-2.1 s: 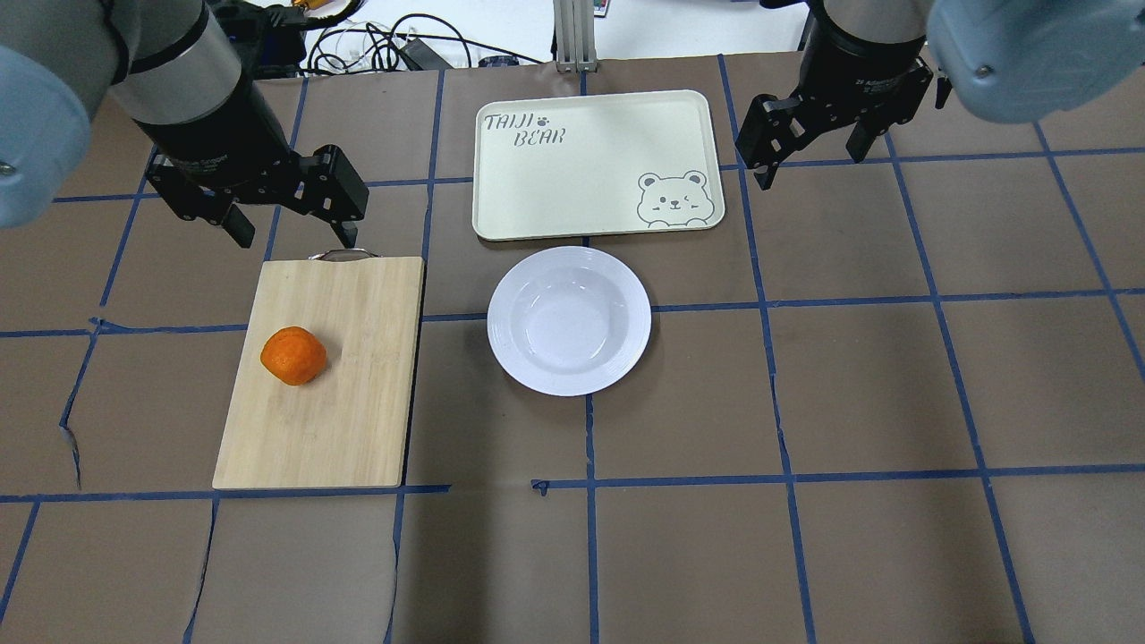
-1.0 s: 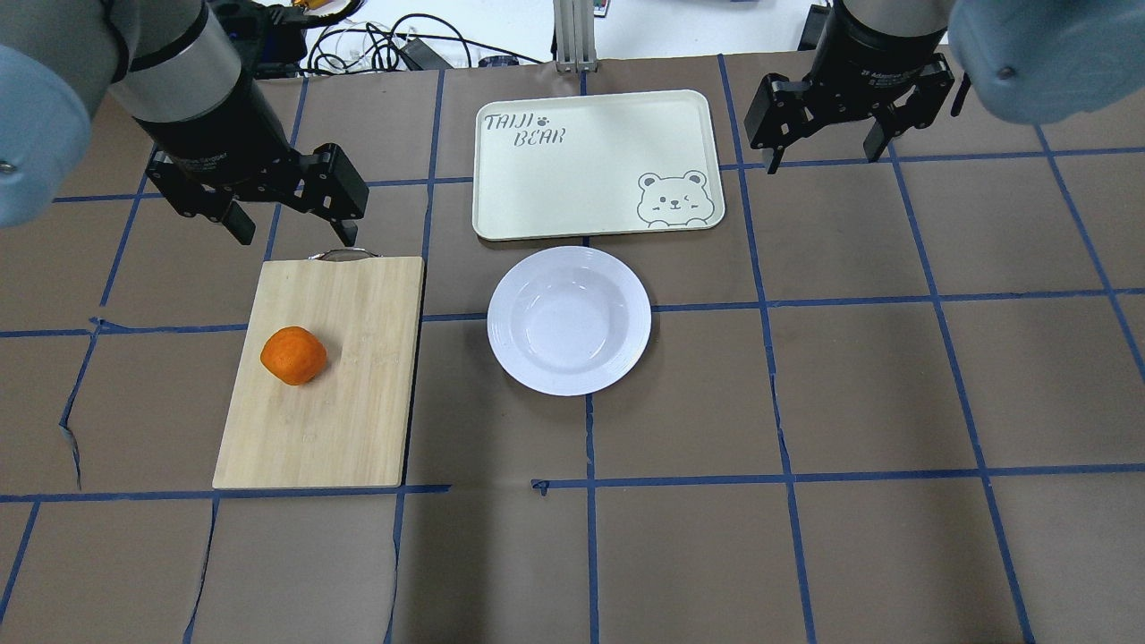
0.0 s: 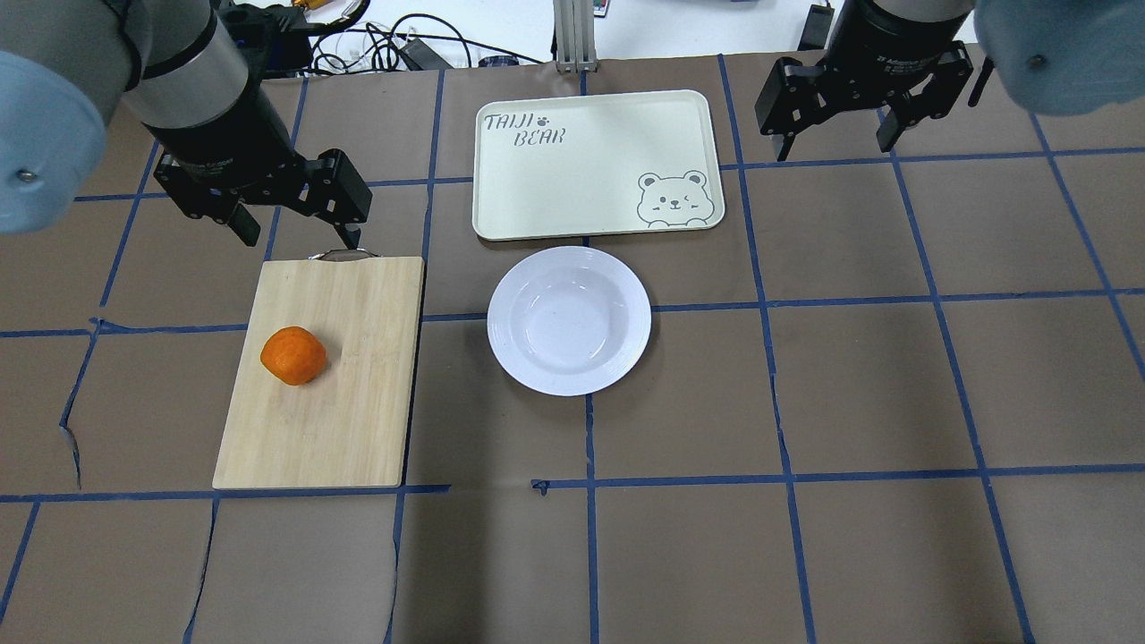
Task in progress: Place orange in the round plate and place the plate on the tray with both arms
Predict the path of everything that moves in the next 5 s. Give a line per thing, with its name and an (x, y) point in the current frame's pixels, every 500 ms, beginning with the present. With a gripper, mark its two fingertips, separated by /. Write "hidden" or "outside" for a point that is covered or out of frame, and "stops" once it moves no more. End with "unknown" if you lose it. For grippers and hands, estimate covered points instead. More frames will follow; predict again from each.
orange: (293, 354) (293, 354) (293, 354) (293, 354) (293, 355) (293, 361) (341, 316) (442, 312) (515, 326) (553, 326) (559, 327)
robot's left gripper: (259, 238)/(352, 240) (268, 259)/(354, 267) (267, 292)/(336, 315) (283, 304)/(336, 337) (277, 335)/(322, 369) (281, 355)/(318, 380) (318, 312)/(365, 325) (421, 317)/(473, 315) (509, 336)/(559, 324) (537, 336)/(585, 322) (532, 305)/(595, 287)
robot's right gripper: (782, 153)/(877, 145) (782, 152)/(877, 144) (781, 152)/(876, 144) (780, 151)/(875, 145) (780, 151)/(875, 145) (780, 152)/(875, 146) (781, 148)/(877, 142) (781, 149)/(876, 142) (781, 151)/(876, 145) (779, 155)/(874, 149) (764, 153)/(854, 155)

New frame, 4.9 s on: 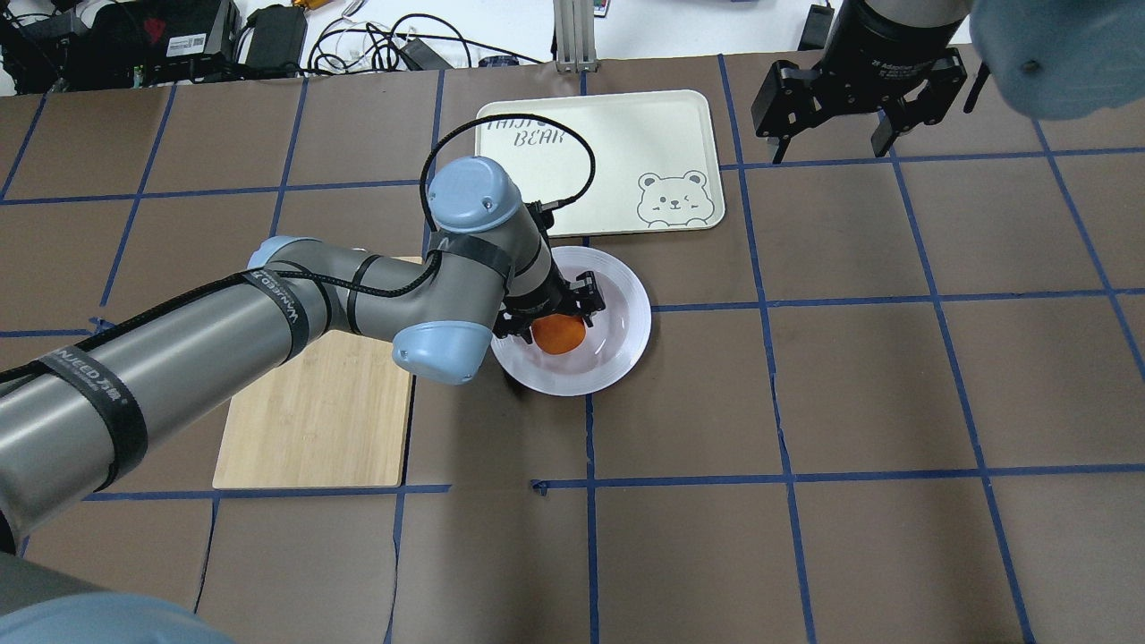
orange: (558, 327) (561, 325) (563, 323) (564, 322) (564, 322) (564, 322) (564, 322) (557, 324) (542, 325) (543, 313) (546, 259)
white round plate: (569, 320) (569, 320) (569, 320) (569, 320) (569, 320) (569, 320) (569, 320) (566, 321) (561, 320) (565, 308) (568, 271)
robot's left gripper: (531, 322)/(593, 304) (518, 270)/(589, 254) (443, 258)/(528, 252) (343, 254)/(432, 259) (327, 229)/(415, 232) (325, 219)/(413, 222) (323, 219)/(411, 222) (315, 221)/(403, 226) (323, 210)/(410, 215) stops
robot's right gripper: (765, 154)/(856, 153) (750, 163)/(834, 171) (693, 223)/(761, 239) (649, 278)/(706, 298) (613, 297)/(667, 318) (606, 309)/(658, 330) (601, 318)/(649, 337) (599, 320)/(639, 336) (612, 327)/(624, 332) (617, 318)/(620, 319) (615, 271)/(619, 273)

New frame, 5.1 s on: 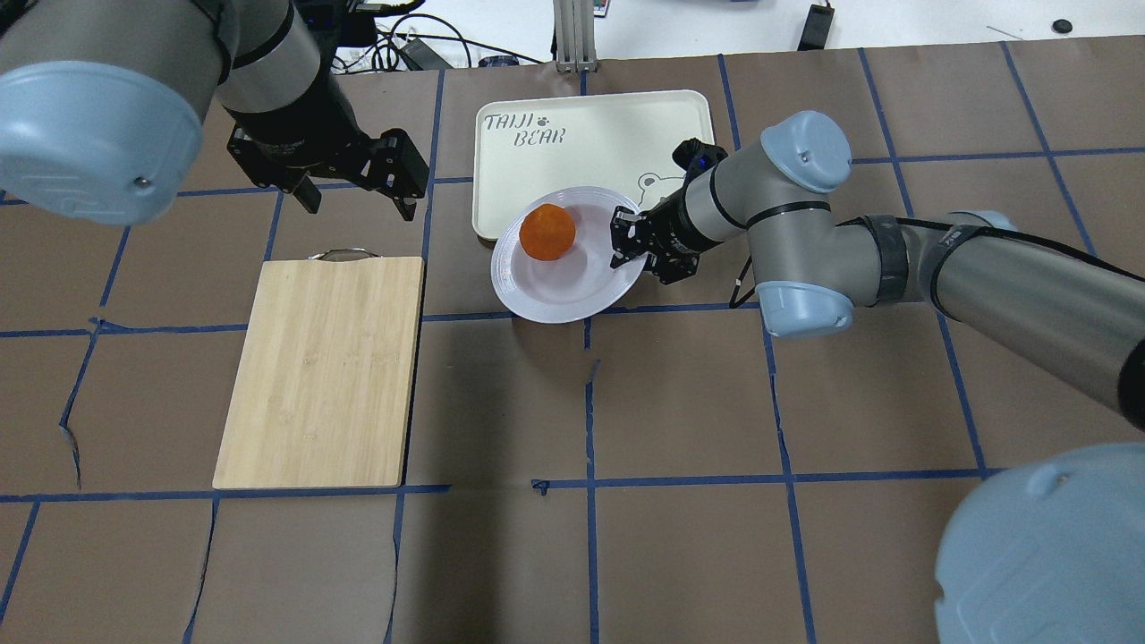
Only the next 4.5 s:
orange: (547, 233) (539, 187) (551, 141) (570, 132) (572, 132) (592, 145) stops
white round plate: (569, 254) (571, 191) (581, 143) (596, 142) (598, 146) stops
robot's right gripper: (616, 261)/(619, 263) (618, 183)/(621, 186) (626, 132)/(629, 134) (642, 141)/(644, 143) (643, 153)/(651, 161) (692, 124)/(733, 145) (753, 122)/(815, 129) (792, 150)/(885, 151) (799, 175)/(897, 172) (814, 180)/(915, 173)

